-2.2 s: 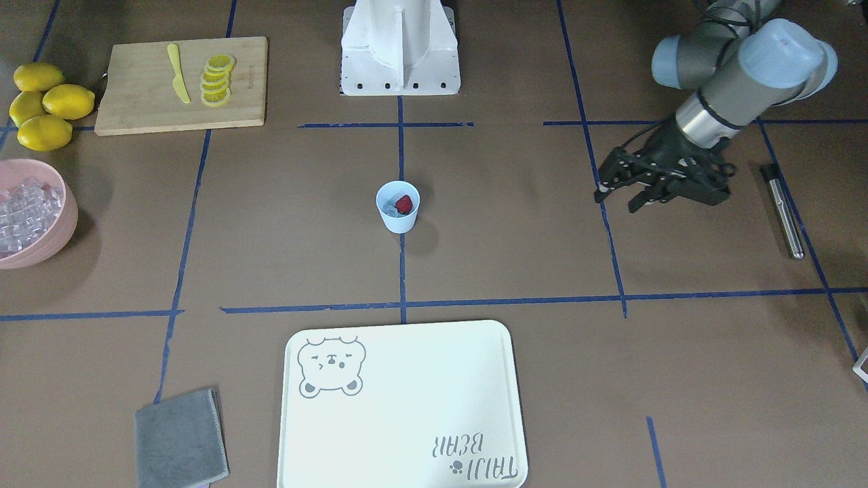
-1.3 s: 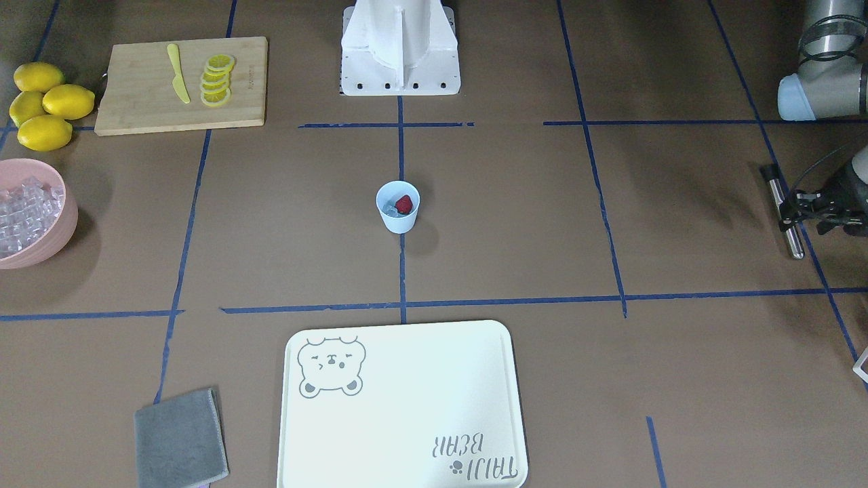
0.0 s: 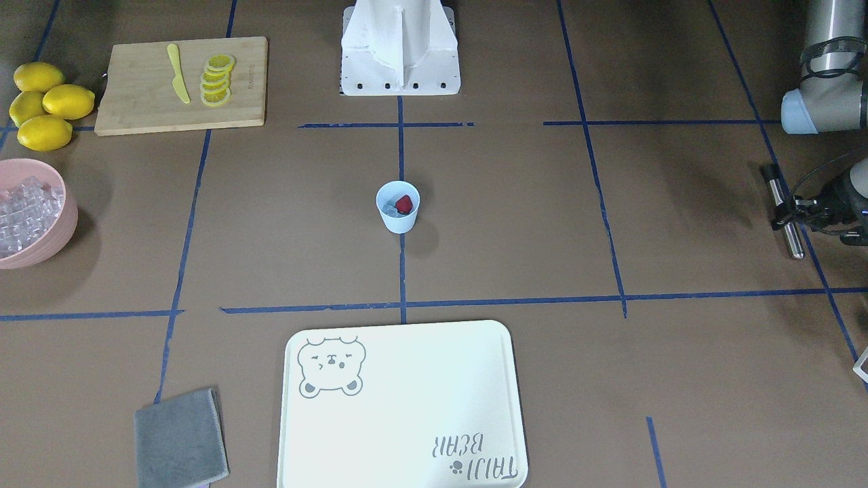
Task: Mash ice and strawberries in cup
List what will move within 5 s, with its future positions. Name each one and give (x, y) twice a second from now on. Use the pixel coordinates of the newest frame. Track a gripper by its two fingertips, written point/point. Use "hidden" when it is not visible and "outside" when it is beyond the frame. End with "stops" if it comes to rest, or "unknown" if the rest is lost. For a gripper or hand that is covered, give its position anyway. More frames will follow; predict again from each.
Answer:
metal muddler with black tip: (783, 211) (783, 211) (776, 209) (768, 207) (761, 205) (675, 182) (572, 155) (469, 128) (402, 144) (384, 159) (387, 163)
robot's left gripper: (808, 228)/(772, 227) (807, 235)/(771, 234) (806, 236)/(772, 235) (796, 237)/(777, 236) (770, 232)/(757, 230) (697, 200)/(683, 192) (534, 148)/(521, 134) (421, 134)/(410, 118) (378, 152)/(366, 138) (378, 158)/(366, 145) (383, 157)/(372, 145)

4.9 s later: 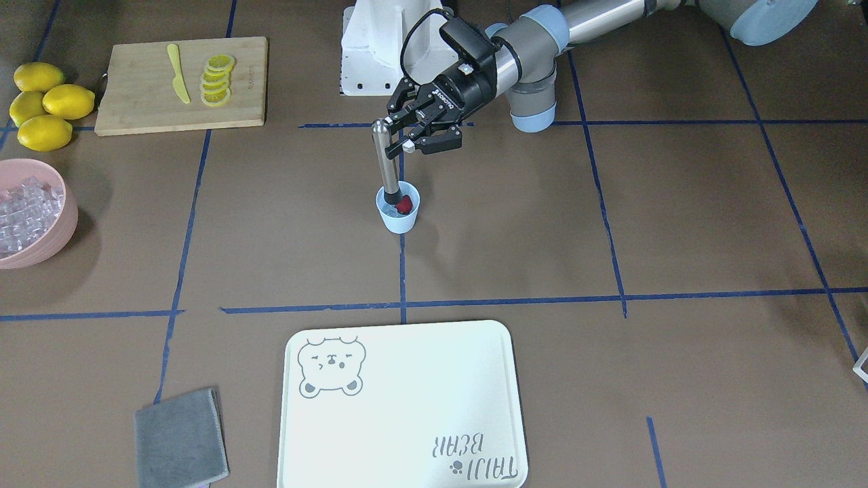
metal muddler with black tip: (387, 163) (387, 165) (388, 167) (389, 169) (389, 163) (388, 157) (417, 175) (462, 204) (583, 215) (704, 226) (748, 216)
robot's left gripper: (382, 157)/(371, 145) (383, 160)/(372, 149) (383, 162)/(372, 151) (383, 162)/(372, 151) (380, 154)/(369, 142) (380, 142)/(368, 130) (407, 160)/(392, 149) (460, 203)/(443, 194) (557, 244)/(540, 236) (718, 258)/(700, 252) (777, 235)/(761, 233)

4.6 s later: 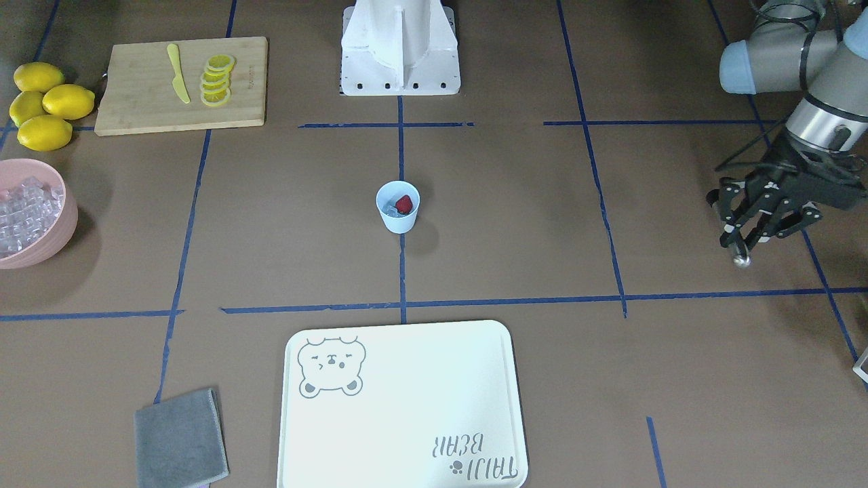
metal muddler with black tip: (728, 228) (753, 213) (777, 197) (783, 197) (783, 200) (780, 203) stops
robot's left gripper: (738, 254)/(720, 248) (780, 230)/(765, 229) (792, 220)/(777, 220) (794, 222)/(780, 223) (795, 225)/(780, 226) (792, 229)/(778, 230) (792, 230)/(778, 231) (801, 229)/(771, 231) (810, 228)/(763, 231) (825, 211)/(774, 208) outside/(858, 170)

